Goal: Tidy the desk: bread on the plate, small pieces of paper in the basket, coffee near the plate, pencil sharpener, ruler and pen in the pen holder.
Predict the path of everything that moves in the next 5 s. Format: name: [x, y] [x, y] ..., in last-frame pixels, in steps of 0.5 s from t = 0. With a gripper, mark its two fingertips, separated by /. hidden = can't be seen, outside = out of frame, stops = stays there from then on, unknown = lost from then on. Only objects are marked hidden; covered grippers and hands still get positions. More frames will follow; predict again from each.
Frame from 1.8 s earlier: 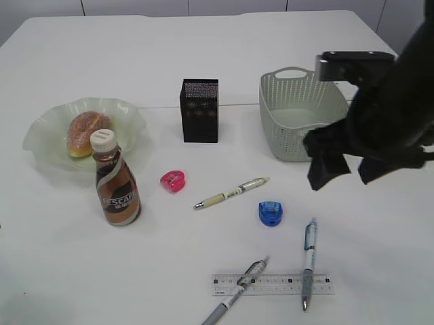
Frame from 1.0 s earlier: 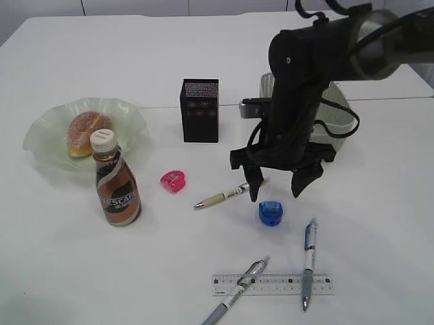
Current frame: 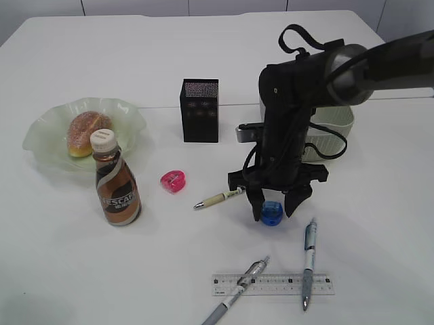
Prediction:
blue pencil sharpener: [271, 213] [272, 210] [274, 182] [290, 101] [310, 95] [310, 96] [303, 96] [262, 88] [222, 80] [202, 90] hidden
robot's right gripper: [258, 216]/[285, 213] [260, 219]/[280, 217] [258, 192]/[277, 189] [283, 93]/[303, 91] [301, 100]/[319, 100] [301, 100]/[320, 99] [299, 101]/[318, 100] [225, 70]/[243, 73] [202, 70]/[218, 73] [195, 74]/[214, 78] [195, 78]/[219, 82]

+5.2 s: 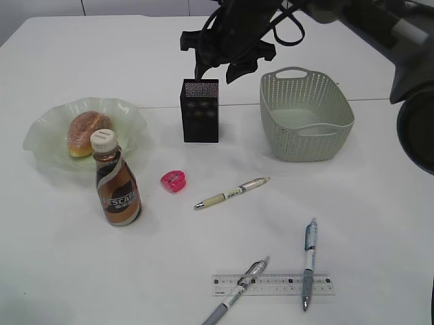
robot's right gripper: [201, 75]/[226, 77] [181, 85]/[207, 84] [164, 147]/[190, 140] [169, 168]/[194, 160] [171, 181]/[194, 170] [164, 173]/[183, 163] [164, 179]/[183, 169] [167, 186]/[185, 176] [169, 185]/[183, 177] [154, 167]/[177, 156] [157, 176]/[179, 165]

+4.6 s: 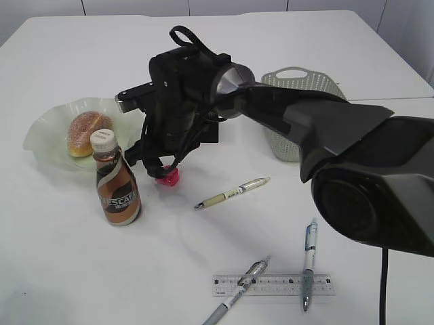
pink pencil sharpener: [167, 176] [168, 176] [169, 176] [170, 176] [172, 177] [174, 176] [173, 163] [177, 121] [202, 95] [197, 79] hidden
robot's right gripper: [155, 168]/[177, 157] [157, 176]/[179, 165] [158, 178]/[179, 166] [159, 176]/[178, 165] [160, 175]/[178, 165] [164, 179]/[182, 169] [162, 164]/[180, 154] [166, 118]/[185, 113] [192, 91]/[210, 90] [187, 62]/[205, 65] [188, 64]/[205, 67]

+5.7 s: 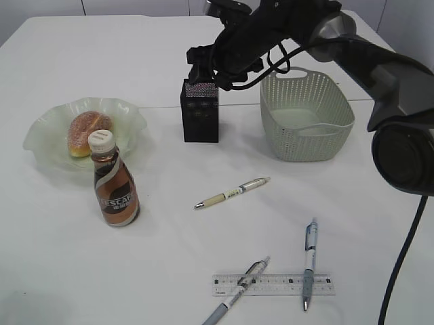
robot's right gripper: [196, 79]/[217, 81] [215, 46]/[240, 49] [227, 59]/[256, 53] [264, 126]/[294, 116] [320, 247]/[340, 222] [290, 288]/[295, 251] [278, 300]/[277, 263] [278, 302]/[276, 266] [279, 306]/[276, 271] [279, 308]/[275, 273] [278, 304]/[275, 279]

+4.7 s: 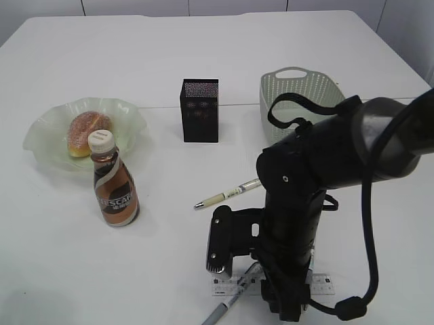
clear plastic ruler: [273, 284] [270, 275] [266, 265] [257, 246] [229, 187] [222, 120] [229, 60] [206, 45] [203, 43] [200, 64] [196, 85]
robot's right gripper: [280, 309]/[276, 275] [278, 301]/[276, 281] [276, 297]/[274, 276] [262, 271]/[262, 249] [221, 225]/[225, 205] [220, 137]/[232, 124] [223, 72]/[238, 67] [198, 54]/[210, 51] [197, 56]/[208, 52] [191, 46]/[201, 42] [191, 68]/[201, 64]

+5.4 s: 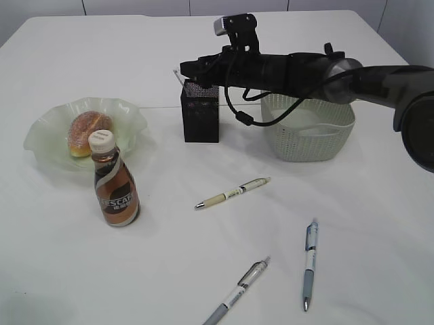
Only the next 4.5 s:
robot's right gripper: [188, 68]/[203, 63] [203, 78]/[219, 76] [235, 85]/[255, 83] [277, 135]/[298, 133] [240, 151]/[266, 157] [221, 157]/[238, 175] [221, 159]/[236, 175] [225, 181]/[239, 195] [233, 177]/[246, 191] [229, 186]/[241, 200]

